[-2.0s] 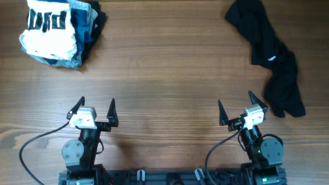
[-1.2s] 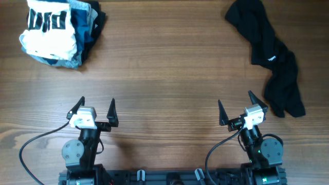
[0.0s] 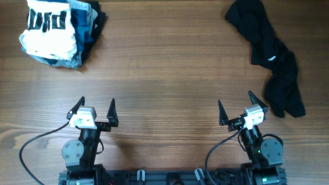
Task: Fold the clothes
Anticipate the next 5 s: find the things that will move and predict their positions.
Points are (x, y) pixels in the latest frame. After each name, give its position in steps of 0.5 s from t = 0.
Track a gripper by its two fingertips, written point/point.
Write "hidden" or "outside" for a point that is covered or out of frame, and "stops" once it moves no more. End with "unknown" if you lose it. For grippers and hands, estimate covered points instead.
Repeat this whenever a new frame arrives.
robot's left gripper: (84, 97)/(112, 99) (84, 97)/(112, 99) (84, 97)/(112, 99) (84, 97)/(112, 99) (84, 97)/(112, 99) (84, 97)/(112, 99) (85, 96)/(113, 99) (78, 83)/(109, 88) (77, 58)/(106, 59) (86, 63)/(111, 61) (88, 64)/(113, 63)
robot's right gripper: (220, 101)/(248, 92) (220, 101)/(248, 92) (220, 101)/(248, 92) (220, 101)/(248, 92) (220, 101)/(248, 92) (220, 101)/(248, 92) (221, 100)/(249, 89) (230, 90)/(266, 76) (221, 33)/(254, 17) (207, 36)/(231, 24) (241, 49)/(260, 55)

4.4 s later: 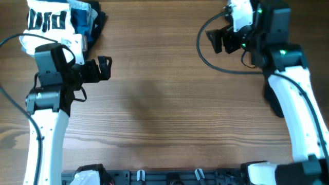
black t-shirt: (270, 57) (270, 57) (270, 57) (270, 57) (270, 57) (265, 58) (229, 73) (183, 91) (178, 91) stops
robot's left gripper: (84, 61)/(110, 60) (88, 64)/(113, 63) (89, 64)/(113, 62) (89, 64)/(113, 63) (89, 64)/(113, 62) (90, 54)/(115, 54) (80, 53)/(104, 48) (69, 60)/(92, 51) (76, 59)/(98, 52) (110, 69)/(134, 68) (107, 77)/(132, 73)
robot's right gripper: (208, 33)/(233, 19) (238, 45)/(259, 49) (243, 53)/(260, 60) (245, 53)/(260, 60) (256, 58)/(256, 58) (255, 25)/(255, 25) (176, 46)/(176, 46) (134, 86)/(141, 78) (156, 78)/(173, 69) (173, 77)/(191, 71) (183, 77)/(188, 76)

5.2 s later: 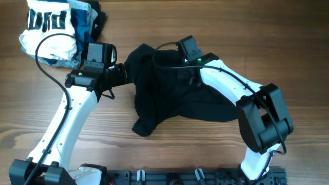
black t-shirt: (178, 91) (181, 86) (181, 85) (181, 85) (181, 85) (181, 85) (181, 85) (185, 82) (191, 75) (194, 72) (194, 72)
robot's left gripper: (105, 78)/(130, 72) (103, 76)/(128, 70) (105, 74)/(129, 68) (113, 75)/(137, 71) (136, 83)/(160, 85) (138, 83)/(162, 85) (139, 81)/(163, 82) (139, 81)/(162, 82) (139, 81)/(163, 82) (141, 88)/(164, 91) (156, 116)/(177, 124)
robot's right gripper: (185, 66)/(185, 66) (173, 16)/(176, 16) (185, 24)/(207, 24) (212, 47)/(238, 51) (233, 77)/(254, 89) (232, 92)/(247, 99) (235, 97)/(240, 98) (242, 77)/(243, 77) (257, 31)/(257, 31) (244, 41)/(266, 50) (251, 39)/(272, 50)

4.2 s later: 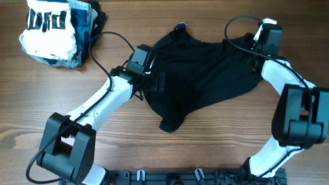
black t-shirt: (194, 72) (194, 72) (194, 72) (194, 72) (194, 70) (191, 61) (191, 61) (192, 62) (197, 59) (212, 49) (197, 59)
robot's left gripper: (139, 81)/(163, 82) (144, 105)/(167, 109) (160, 123)/(177, 131) (161, 128)/(174, 132) (161, 106)/(161, 106) (133, 74)/(133, 74) (133, 74)/(133, 74) (133, 74)/(133, 74) (133, 64)/(133, 64) (115, 12)/(115, 12) (85, 15)/(86, 15)
robot's right gripper: (242, 37)/(257, 42) (254, 36)/(276, 46) (250, 40)/(270, 52) (248, 42)/(268, 53) (246, 49)/(266, 62) (242, 76)/(259, 88) (232, 77)/(244, 85) (230, 77)/(235, 81) (249, 73)/(249, 74) (323, 26)/(323, 26) outside

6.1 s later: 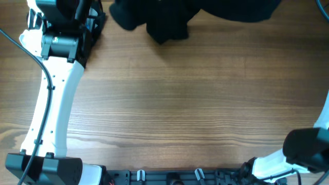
black t-shirt: (193, 7) (198, 30) (193, 45) (195, 58) (197, 67) (198, 69) (200, 69) (201, 68) (202, 68) (200, 68) (197, 69)
robot's left gripper: outside outside (128, 44)/(128, 44) (150, 84)/(150, 84) (148, 130)/(159, 130) (143, 128)/(164, 125) (145, 93)/(167, 87) (143, 89)/(165, 84) stops
robot's right gripper: outside (286, 3)/(286, 3) (276, 43)/(276, 44) (275, 61)/(276, 61) (278, 60)/(279, 61) (276, 67)/(281, 71) (272, 44)/(290, 51) (254, 42)/(270, 45) (257, 46)/(258, 46) (251, 45)/(251, 46) (217, 75)/(222, 75)

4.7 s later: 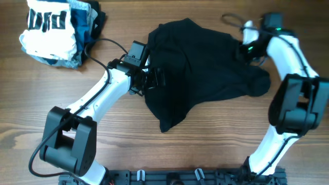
robot's left gripper: (143, 87)/(165, 82) (143, 86)/(166, 81) (144, 85)/(166, 80) (144, 85)/(166, 80) (144, 85)/(166, 80) (144, 85)/(166, 80) (144, 84)/(166, 79) (145, 83)/(167, 78) (145, 81)/(167, 76) stops
robot's right gripper: (233, 56)/(233, 56) (217, 71)/(227, 71) (235, 56)/(249, 57) (244, 56)/(255, 58) (242, 55)/(250, 56) (246, 52)/(247, 52) (239, 46)/(254, 48) (241, 51)/(247, 51) (244, 57)/(244, 57) (251, 46)/(251, 46) (271, 7)/(271, 7)

